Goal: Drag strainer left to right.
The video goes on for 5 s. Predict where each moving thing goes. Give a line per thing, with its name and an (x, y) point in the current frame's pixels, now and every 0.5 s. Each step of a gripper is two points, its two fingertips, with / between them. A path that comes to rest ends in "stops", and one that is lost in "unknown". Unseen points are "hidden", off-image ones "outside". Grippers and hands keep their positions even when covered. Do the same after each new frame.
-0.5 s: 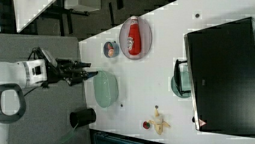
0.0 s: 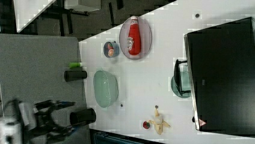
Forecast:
green oval strainer: (106, 88) (106, 88) (106, 88) (106, 88) (107, 89) (110, 89) (114, 89) (127, 88) (138, 87) (146, 85) (153, 84)
black robot gripper: (75, 103)/(86, 123) (82, 99)/(90, 116) (88, 94)/(94, 109) (95, 89)/(98, 102) (105, 84)/(107, 99) (113, 81)/(114, 97) (117, 80)/(119, 97) (136, 79)/(136, 96) (150, 78)/(150, 95) (156, 75)/(156, 94) (159, 73)/(160, 93)

